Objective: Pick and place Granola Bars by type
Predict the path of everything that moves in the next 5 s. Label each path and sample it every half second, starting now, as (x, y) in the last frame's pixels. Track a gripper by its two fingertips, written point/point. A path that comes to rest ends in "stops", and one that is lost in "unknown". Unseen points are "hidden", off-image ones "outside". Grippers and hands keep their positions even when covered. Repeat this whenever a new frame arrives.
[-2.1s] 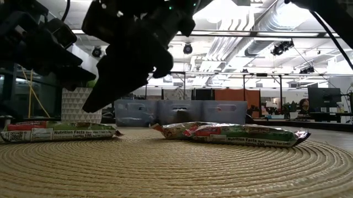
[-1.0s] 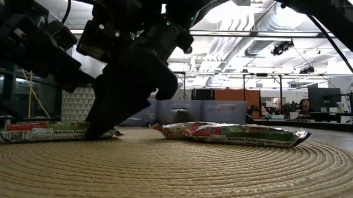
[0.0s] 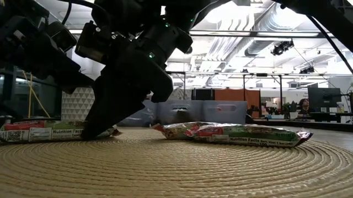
green granola bar: (59, 131) (54, 128) (40, 120) hidden hidden hidden hidden (217, 89) (225, 98) hidden hidden
robot's left gripper: (92, 83)/(78, 70) (92, 83)/(78, 70) (92, 83)/(78, 70) (91, 84)/(78, 71) (90, 87)/(77, 74) stops
robot's right gripper: (84, 138)/(81, 135) (81, 134)/(80, 133) (55, 112)/(57, 113) outside outside outside (203, 48)/(207, 47) (213, 92)/(218, 92) (221, 100)/(226, 100) (220, 103)/(227, 102) (207, 59)/(214, 63)

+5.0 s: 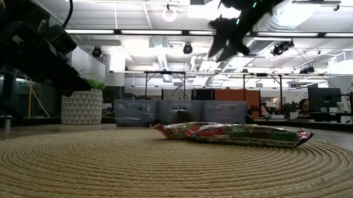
green granola bar: (249, 135) (249, 135) (249, 135) (249, 135) (249, 135) (249, 135) (249, 135) (248, 135) (247, 135) (244, 134) (242, 134)
red and silver granola bar: (189, 131) (189, 131) (189, 131) (189, 131) (189, 131) (189, 131) (189, 131) (189, 131) (189, 131) (186, 131) (181, 131)
robot's right gripper: (207, 59)/(214, 63) (216, 1)/(220, 17) (247, 42)/(261, 52) (233, 103)/(254, 108) (230, 112)/(251, 117) (231, 121)/(252, 124) (232, 133)/(252, 134) (232, 133)/(249, 134) (233, 133)/(247, 134) (233, 133)/(243, 133) (216, 120)/(225, 122)

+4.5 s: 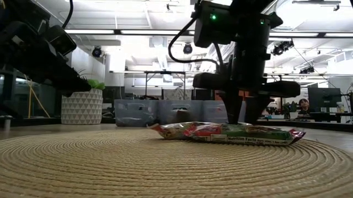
wrapped granola bar: hidden hidden (209, 79) (213, 53) (220, 67) (222, 89) (223, 102) (223, 102) hidden hidden hidden
red and silver granola bar: (186, 131) (181, 131) (177, 131) stops
robot's right gripper: (233, 133)/(243, 133) (216, 120)/(225, 122) (202, 79)/(209, 80) (208, 50)/(213, 50) (215, 70)/(219, 70) (216, 99)/(221, 99) (219, 103)/(223, 103) (218, 103)/(223, 104) (214, 102)/(222, 104) (200, 65)/(205, 70) (199, 13)/(201, 25)

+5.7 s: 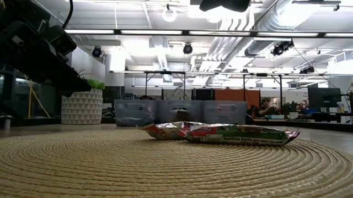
green granola bar: (239, 134) (239, 134) (239, 134) (239, 134) (239, 134) (239, 134) (239, 134) (237, 134) (232, 133) (230, 133) (221, 124)
robot's right gripper: outside/(201, 6) outside/(192, 21) (183, 19)/(186, 42) (187, 19)/(186, 44) (242, 102)/(236, 109) (245, 128)/(240, 131) (236, 124)/(230, 127) (240, 142)/(232, 142) (229, 142)/(224, 140) (227, 142)/(224, 139) (218, 132)/(217, 131)

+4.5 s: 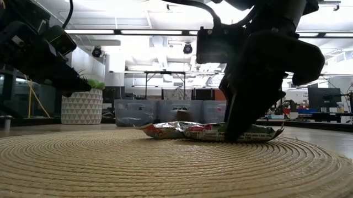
green granola bar: (230, 133) (221, 124) (165, 46) hidden hidden hidden (222, 8) (219, 22) (213, 45) (222, 88) (222, 102)
robot's right gripper: (227, 142)/(224, 139) (218, 132)/(217, 131) (157, 51)/(159, 55) outside outside outside (219, 9)/(221, 9) (219, 16)/(220, 17) (209, 44)/(210, 45) (217, 91)/(219, 92) (220, 101)/(224, 103)

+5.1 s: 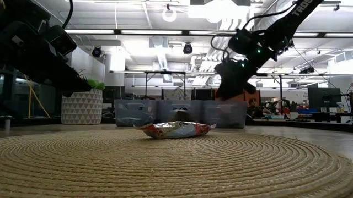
robot's right gripper: (215, 98)/(220, 100) (189, 44)/(188, 51) (176, 3)/(173, 10) (181, 17)/(175, 24) (181, 74)/(172, 77) (192, 107)/(178, 104) (194, 119)/(179, 115) (190, 115)/(173, 113) (192, 137)/(172, 131) (192, 143)/(172, 138) (189, 143)/(177, 140)

